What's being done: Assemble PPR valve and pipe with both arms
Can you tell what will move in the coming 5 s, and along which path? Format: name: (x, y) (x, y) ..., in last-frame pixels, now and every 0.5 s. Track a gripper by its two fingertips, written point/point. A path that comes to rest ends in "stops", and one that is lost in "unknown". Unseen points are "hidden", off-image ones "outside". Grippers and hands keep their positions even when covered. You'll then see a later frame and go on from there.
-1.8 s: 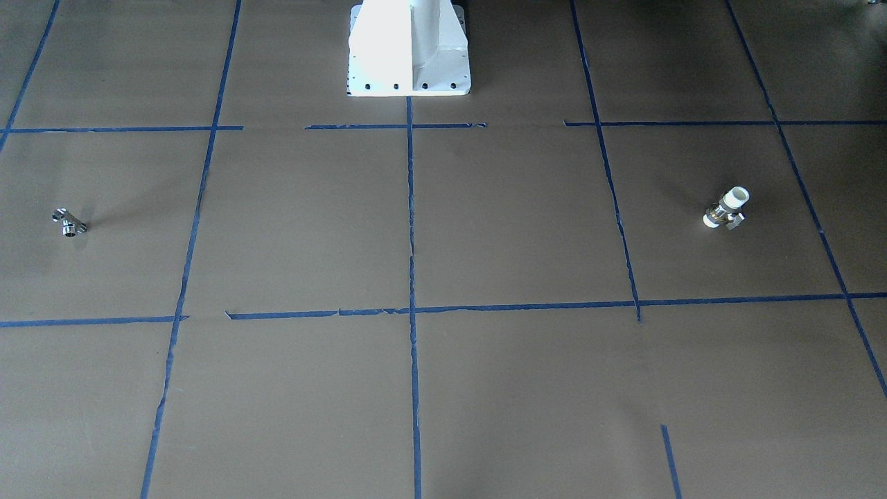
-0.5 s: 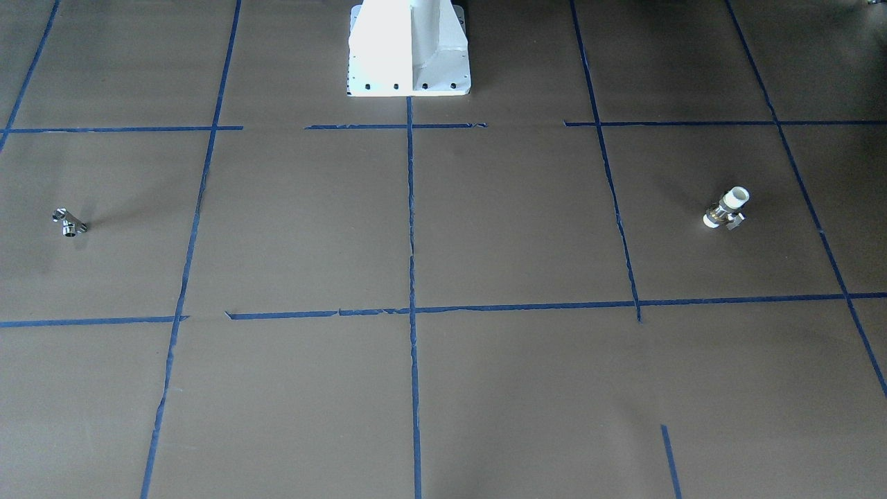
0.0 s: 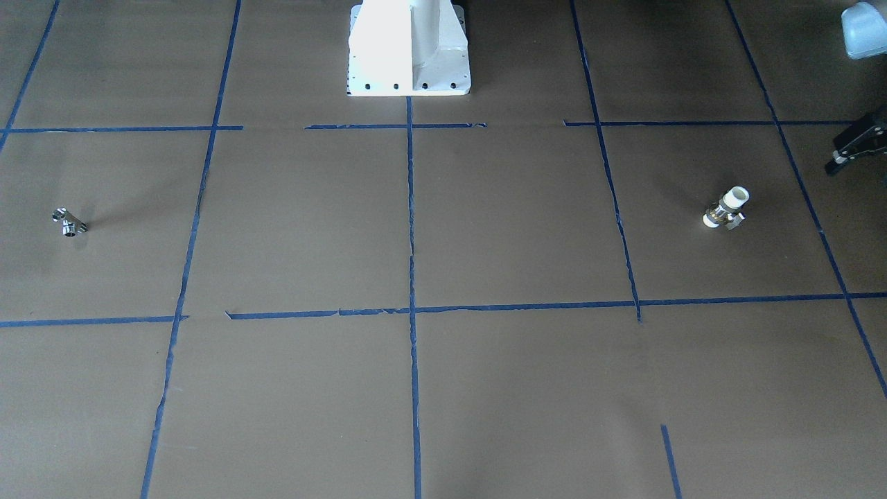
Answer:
white PPR valve: (726, 208) (726, 208) (726, 208) (726, 208) (725, 208) (722, 208) (686, 207) (592, 205) (499, 204) (435, 202) (429, 201)
robot's left gripper: (870, 189)/(818, 181) (787, 201)/(739, 198) (764, 201)/(718, 199) (760, 202)/(715, 200) (745, 205)/(725, 204) (740, 204)/(723, 203) (683, 201)/(664, 203) (546, 183)/(527, 187) (456, 195)/(437, 200) (428, 196)/(410, 202) (426, 196)/(408, 201)

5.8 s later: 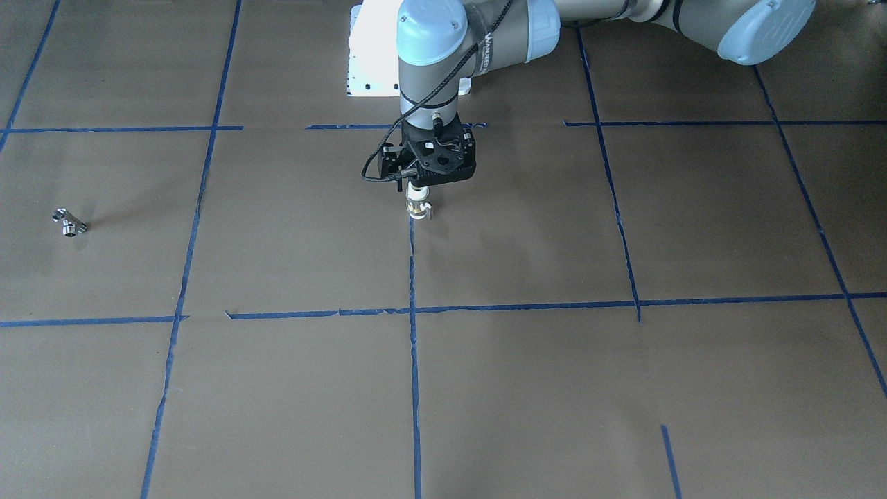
robot's left gripper: (453, 183)/(403, 192) (571, 194)/(517, 190) (778, 217)/(717, 200) outside outside outside outside stops
robot's right gripper: outside outside outside outside (59, 192)/(2, 192) (64, 183)/(8, 183) (58, 188)/(7, 183) (89, 216)/(39, 209) (94, 219)/(46, 211) (91, 220)/(53, 214) (84, 218)/(69, 216)

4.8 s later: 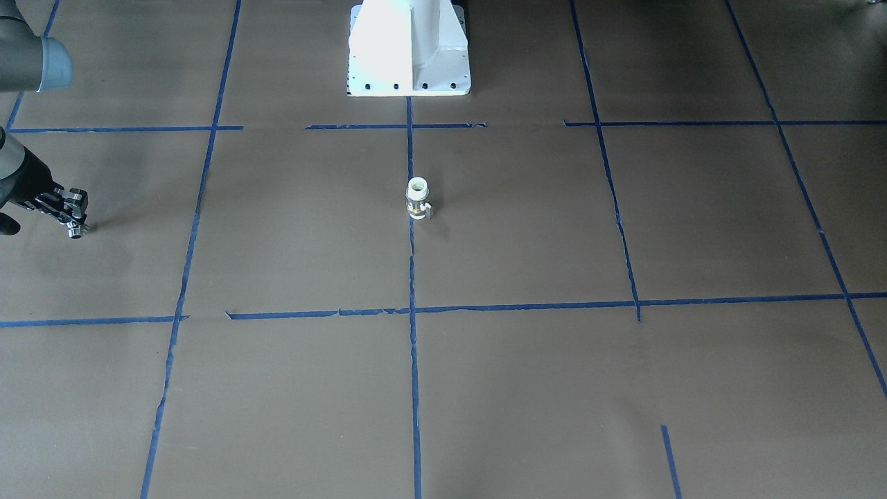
small chrome pipe fitting: (75, 223) (106, 222) (152, 218) (226, 206) (310, 201) (399, 200) (408, 193) (417, 186) (417, 183) stops
robot's right gripper: (82, 219)/(66, 217) (100, 215)/(85, 213) (154, 216)/(138, 212) (233, 204)/(218, 198) (320, 196)/(307, 187) (405, 200)/(394, 190) (426, 198)/(416, 187) (429, 188)/(419, 177) (426, 181)/(416, 171) stops

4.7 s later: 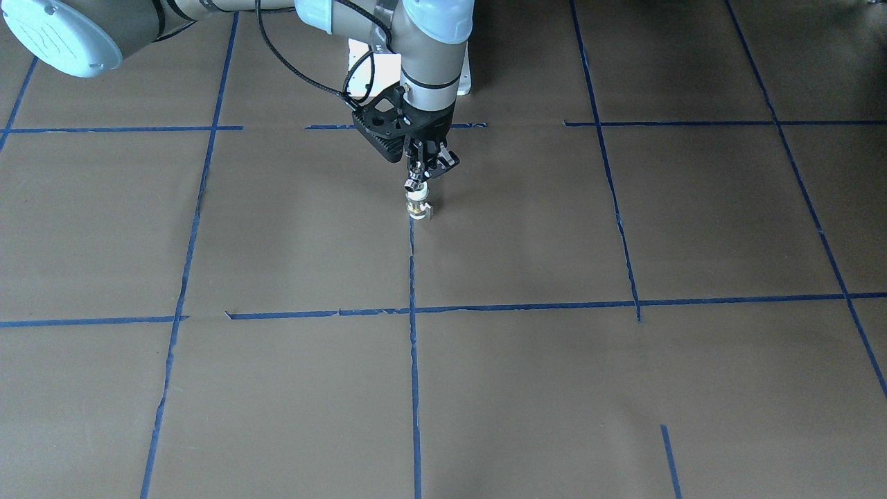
robot's right gripper: (424, 179)/(414, 169) (424, 178)/(414, 167) (423, 178)/(413, 168) (422, 178)/(412, 168) (427, 183)/(405, 162) (436, 185)/(399, 153) (397, 212)/(349, 185) (211, 255)/(147, 240) outside outside outside

